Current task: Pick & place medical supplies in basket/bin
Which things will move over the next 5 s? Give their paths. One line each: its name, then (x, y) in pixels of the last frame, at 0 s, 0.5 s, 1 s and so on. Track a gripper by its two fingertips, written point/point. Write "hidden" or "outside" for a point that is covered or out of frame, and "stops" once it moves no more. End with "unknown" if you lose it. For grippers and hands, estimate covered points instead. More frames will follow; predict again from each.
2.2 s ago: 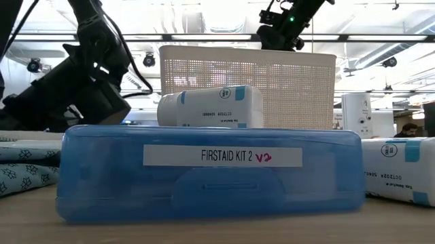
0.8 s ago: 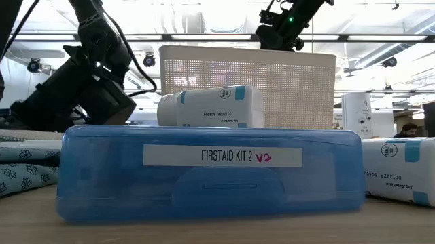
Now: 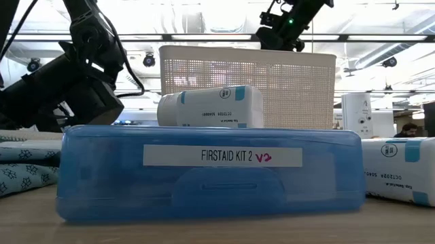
small whitish roll: hidden hidden hidden hidden hidden hidden hidden hidden (35, 105) (149, 43) (208, 45)
robot's left gripper: outside outside outside outside outside outside outside outside (31, 123)/(31, 123) outside (213, 51)/(214, 50)

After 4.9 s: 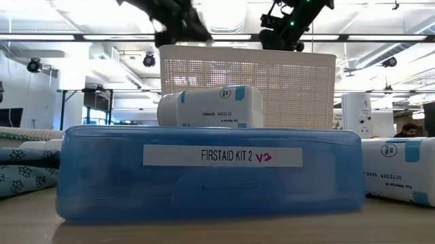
beige elastic bandage roll: (30, 142) (30, 142) (30, 142) (30, 142) (28, 139) (26, 135) (42, 123) (131, 71) (209, 35) (199, 35) hidden
robot's left gripper: (211, 37)/(211, 37) (201, 49)/(207, 44) (131, 45)/(132, 35) (90, 85)/(92, 75) (77, 122)/(82, 116) (67, 157)/(70, 167) (66, 137)/(67, 139) outside (212, 41)/(218, 35) (195, 38)/(209, 30) (173, 38)/(181, 20)
robot's right gripper: (259, 69)/(269, 68) (267, 70)/(277, 70) (261, 69)/(271, 68) (261, 70)/(270, 70) (262, 70)/(271, 70) (261, 70)/(271, 71) (262, 70)/(271, 71) (256, 65)/(266, 65) (262, 49)/(273, 51) (265, 54)/(276, 55) (260, 57)/(272, 58)

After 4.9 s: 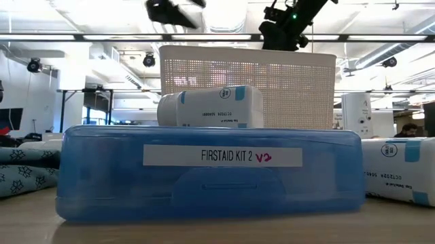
white gauze roll: (46, 148) (46, 148) (46, 148) (46, 148) (49, 138) hidden hidden hidden hidden hidden hidden
robot's left gripper: (195, 25)/(204, 7) (99, 39)/(79, 8) (87, 111)/(67, 88) (90, 158)/(64, 162) (63, 157)/(50, 160) (150, 12)/(157, 9) (197, 54)/(208, 46) (170, 13)/(176, 0) (128, 52)/(130, 43) (117, 54)/(123, 38) (116, 51)/(124, 33)
robot's right gripper: (260, 60)/(271, 61) (260, 56)/(272, 57) (261, 57)/(272, 58) (266, 62)/(276, 62) (264, 61)/(275, 61) (262, 57)/(274, 57) (271, 56)/(283, 56) (304, 58)/(315, 62) (340, 31)/(354, 49) (385, 105)/(354, 110) (345, 151)/(320, 143)

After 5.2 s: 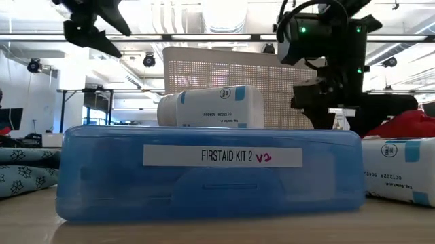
amber pill vial: hidden hidden hidden hidden (270, 38) (251, 38) hidden hidden hidden hidden hidden
red fabric pouch: (406, 129) (416, 130) stops
robot's left gripper: (122, 54)/(131, 36) (127, 61)/(138, 44) (127, 59)/(137, 42) (127, 59)/(136, 42) (125, 60)/(133, 44) (124, 61)/(132, 45) (112, 64)/(119, 47) (94, 90)/(90, 77) (104, 98)/(86, 81) (118, 124)/(109, 109) (138, 149)/(134, 149)
robot's right gripper: (348, 158)/(324, 151) (343, 159)/(318, 156) (344, 164)/(322, 161) (341, 159)/(331, 158) (274, 51)/(276, 58) (243, 37)/(252, 43) (241, 47)/(256, 57) (237, 19)/(253, 31) outside/(269, 11) outside/(328, 12) outside/(342, 11)

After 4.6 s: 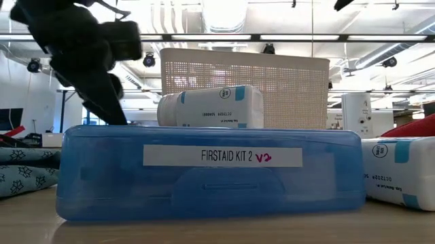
blue first aid kit box: (211, 174) (219, 174) (225, 174) stops
red fabric pouch: (419, 131) (419, 131) (419, 131) (419, 131) (419, 131) (419, 131) (419, 131) (419, 133) (353, 82) hidden hidden
robot's left gripper: (126, 129)/(118, 115) (145, 151)/(142, 152) (131, 170)/(128, 176) (113, 85)/(111, 80) (188, 5)/outside (205, 53)/(214, 45) (178, 1)/outside (140, 14)/outside (125, 22)/outside (121, 27)/(125, 4) (113, 44)/(115, 15)
robot's right gripper: outside/(333, 11) outside/(342, 11) (322, 1)/(342, 13) (318, 2)/(337, 13) outside/(337, 10) (377, 20)/(398, 31) (422, 74)/(434, 87) (433, 145)/outside (383, 115)/(386, 117) (265, 2)/(271, 7) (256, 32)/(270, 41)

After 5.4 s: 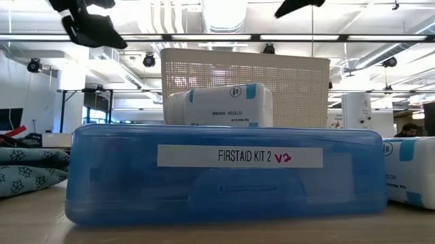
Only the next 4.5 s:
white pill bottle with teal marks: (220, 107) (220, 107) (220, 107) (213, 109) (212, 97) (217, 74) (221, 52) hidden hidden hidden
robot's left gripper: (125, 44)/(115, 10) (174, 43)/(148, 13) (230, 66)/(208, 34) (221, 110)/(205, 101) (229, 129)/(213, 129) (232, 47)/(227, 38) (222, 18)/(229, 17) (199, 27)/(207, 22) (161, 6)/outside (125, 34)/(124, 20)
robot's right gripper: outside/(275, 17) (315, 3)/(329, 20) outside/(373, 15) outside/(392, 21) (381, 6)/(394, 25) (378, 6)/(391, 24) (408, 22)/(426, 49) (420, 44)/outside (385, 100)/outside (423, 132)/outside

